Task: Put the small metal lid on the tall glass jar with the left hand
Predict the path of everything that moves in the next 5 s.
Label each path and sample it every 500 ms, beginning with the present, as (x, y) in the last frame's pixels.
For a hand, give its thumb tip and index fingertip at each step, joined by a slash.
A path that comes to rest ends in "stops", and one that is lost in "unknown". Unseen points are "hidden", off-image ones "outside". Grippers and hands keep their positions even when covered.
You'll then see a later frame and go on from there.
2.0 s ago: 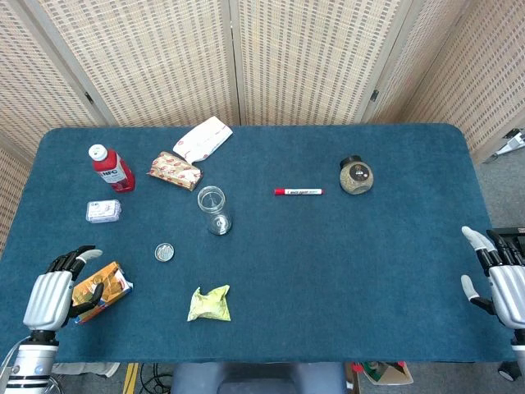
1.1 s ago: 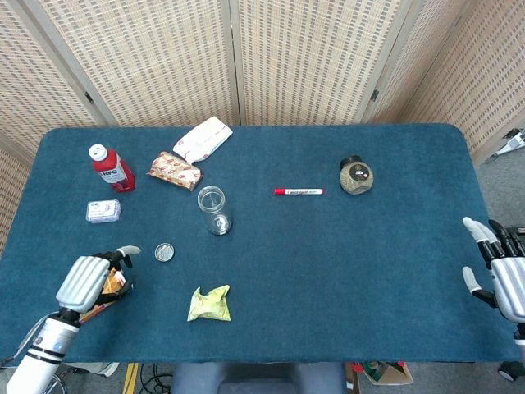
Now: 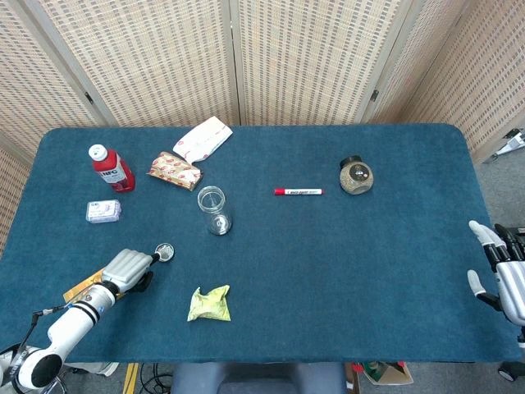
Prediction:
small metal lid: (164, 252) (163, 251) (156, 248) (156, 248) (156, 248) (156, 248) (156, 248) (156, 248) (155, 245) (152, 232) (166, 212)
left hand: (151, 273)/(164, 255) (146, 271)/(155, 252) (137, 264)/(148, 246) (145, 255)/(154, 241) (154, 256)/(160, 239) (158, 254)/(162, 240) (159, 252)/(160, 242) (158, 251)/(157, 243) (155, 247)/(155, 240) (152, 234)/(152, 226) (164, 213)/(165, 206)
right hand: (471, 272)/(470, 222) (470, 272)/(470, 222) (472, 273)/(472, 222) (474, 274)/(474, 224) (476, 275)/(478, 225) (479, 276)/(480, 226) (480, 276)/(481, 226) (479, 275)/(480, 225) stops

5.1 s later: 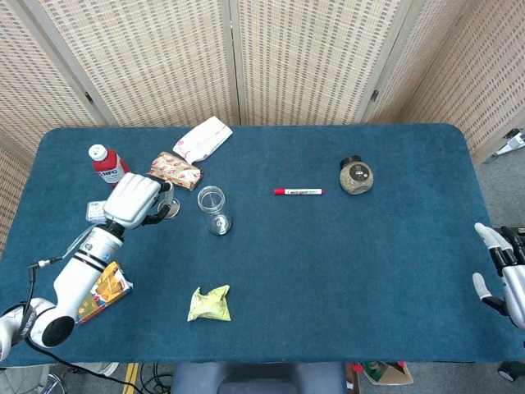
small metal lid: (169, 208) (190, 200) (207, 198) (209, 196) (208, 195) (208, 196) (211, 200) stops
left hand: (167, 209)/(168, 202) (189, 201)/(189, 194) (205, 198)/(206, 191) (207, 196)/(208, 190) (205, 195)/(205, 190) (203, 195)/(204, 189) (201, 194)/(203, 187) (192, 194)/(199, 178) (189, 205)/(199, 184) (200, 210)/(208, 191) (197, 211)/(206, 193)
right hand: (476, 275)/(477, 225) (479, 275)/(479, 224) (482, 276)/(483, 225) (484, 276)/(486, 226) (486, 277)/(488, 227) (486, 277)/(487, 227) (486, 277)/(488, 227) (486, 276)/(487, 226) (482, 275)/(483, 224) (485, 277)/(486, 227) (486, 278)/(489, 227)

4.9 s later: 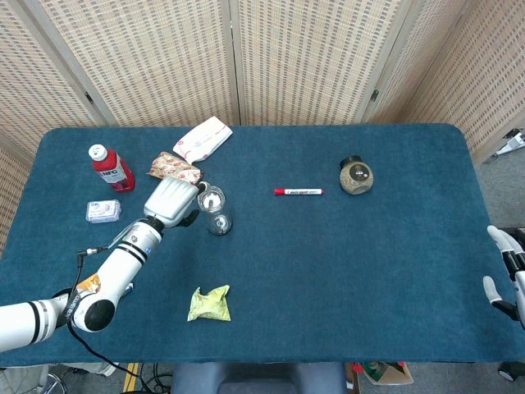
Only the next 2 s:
left hand: (198, 211)/(206, 193) (195, 213)/(204, 195) (194, 213)/(206, 198) (185, 204)/(197, 181) (141, 218)/(146, 187)

